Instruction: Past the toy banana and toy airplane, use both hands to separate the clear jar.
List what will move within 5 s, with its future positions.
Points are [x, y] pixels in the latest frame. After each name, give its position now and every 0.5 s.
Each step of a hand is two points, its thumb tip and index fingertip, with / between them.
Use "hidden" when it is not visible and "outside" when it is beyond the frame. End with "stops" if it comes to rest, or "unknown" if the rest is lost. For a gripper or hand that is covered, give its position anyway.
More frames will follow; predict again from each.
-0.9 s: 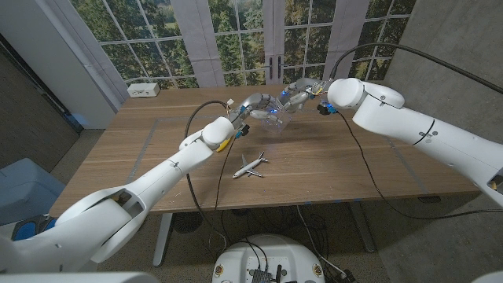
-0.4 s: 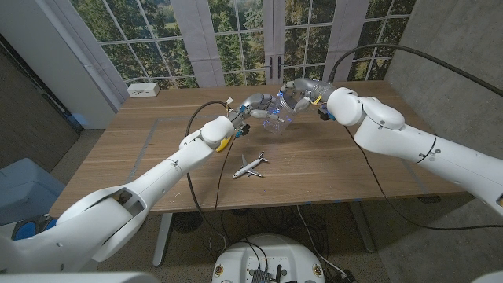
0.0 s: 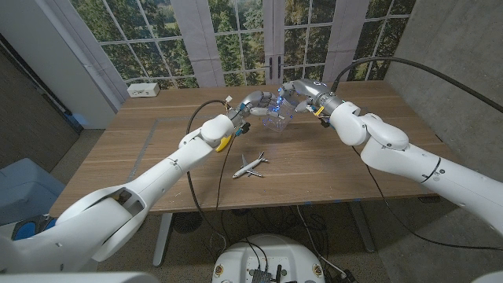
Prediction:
clear plastic jar: [280, 112] [279, 110] [280, 111] [279, 111] [278, 111] [276, 111] [270, 114] [264, 115] [259, 119] [259, 123] [262, 123]
round silver jar lid: [289, 97] [286, 93] [286, 96] [284, 115] [283, 121] stops
left robot hand: [281, 117]/[280, 105] [279, 115]/[278, 103] [280, 118]/[280, 105] [279, 115]/[279, 103] [276, 115]/[277, 103] [273, 115]/[275, 103] [269, 119]/[269, 106] [264, 121]/[263, 110] [261, 124]/[259, 113] [260, 128]/[258, 116] [262, 131]/[260, 119]
right robot hand: [297, 109]/[279, 99] [293, 100]/[282, 93] [293, 92]/[286, 89] [293, 91]/[287, 87] [291, 88]/[288, 82] [288, 84]/[289, 74] [288, 81]/[294, 73] stops

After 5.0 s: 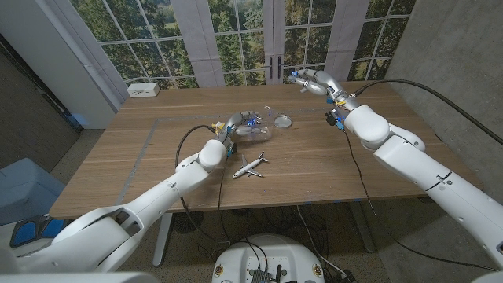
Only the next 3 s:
left robot hand: [262, 131]/[260, 119] [262, 123]/[255, 107] [262, 111]/[253, 98] [253, 96]/[249, 89] [243, 96]/[244, 83] [235, 95]/[234, 80] [229, 95]/[226, 79]
right robot hand: [290, 78]/[293, 73] [289, 77]/[293, 73] [291, 76]/[295, 73] [297, 76]/[297, 72] [301, 76]/[302, 70] [305, 80]/[313, 72] [308, 83]/[318, 77]

